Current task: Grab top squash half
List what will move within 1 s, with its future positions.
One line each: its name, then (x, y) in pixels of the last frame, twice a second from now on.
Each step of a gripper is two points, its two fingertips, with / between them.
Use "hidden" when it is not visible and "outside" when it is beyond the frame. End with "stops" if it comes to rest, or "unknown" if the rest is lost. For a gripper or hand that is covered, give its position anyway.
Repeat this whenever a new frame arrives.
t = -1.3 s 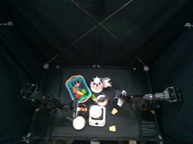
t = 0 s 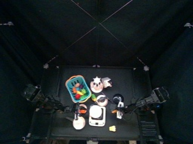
robot's right gripper: (114, 115)/(115, 109) (114, 113)/(115, 108) (110, 111)/(110, 106)

